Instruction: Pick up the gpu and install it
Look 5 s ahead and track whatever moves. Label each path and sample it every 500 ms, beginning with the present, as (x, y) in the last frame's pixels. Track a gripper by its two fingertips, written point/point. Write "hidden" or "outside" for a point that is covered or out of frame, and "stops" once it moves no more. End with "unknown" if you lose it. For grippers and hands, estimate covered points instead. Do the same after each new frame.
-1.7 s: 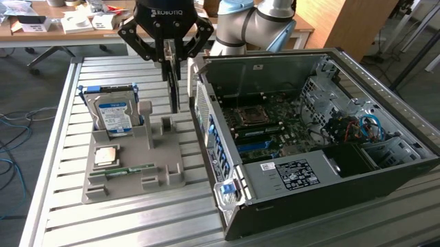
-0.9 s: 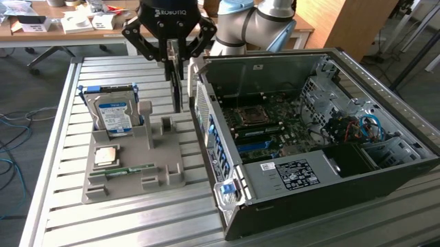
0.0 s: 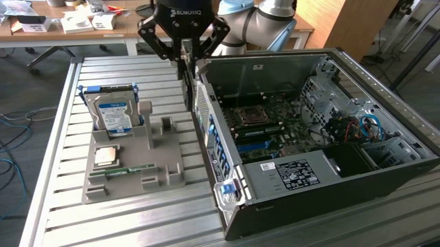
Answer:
graphics card with fan: (188, 78) (195, 78) (202, 77) (209, 76) (216, 76) (222, 75) (229, 75) (235, 74) (241, 74) (247, 73) (253, 73)
gripper: (190, 76)/(180, 77) (197, 76)/(187, 76) (203, 75)/(194, 76) (210, 75)/(201, 75) (216, 74)/(207, 75) (222, 74)/(214, 74) (229, 73)/(220, 74) (235, 73)/(227, 73) (241, 72)/(233, 73) (247, 72)/(239, 72) (254, 71)/(246, 72)

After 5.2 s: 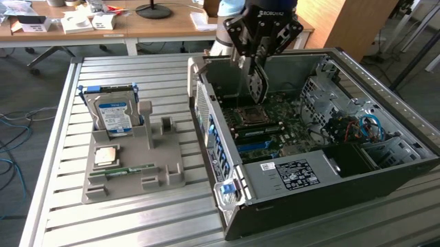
graphics card with fan: (256, 73) (263, 72) (269, 72) (274, 71) (280, 71) (286, 70) (292, 69) (298, 68) (304, 67) (309, 67) (313, 66)
gripper: (256, 71)/(248, 71) (263, 70)/(255, 71) (269, 70)/(261, 70) (276, 69)/(268, 70) (281, 69)/(274, 69) (287, 68)/(279, 69) (293, 68)/(286, 68) (300, 67)/(293, 68) (307, 67)/(300, 67) (313, 66)/(306, 67) (318, 66)/(311, 66)

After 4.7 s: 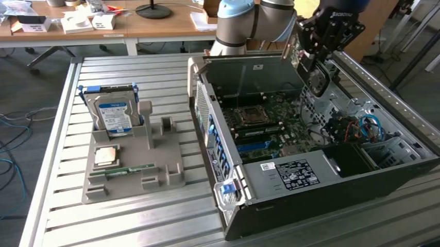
gripper: (315, 66)/(308, 67) (320, 66)/(313, 66) (324, 65)/(317, 66) stops

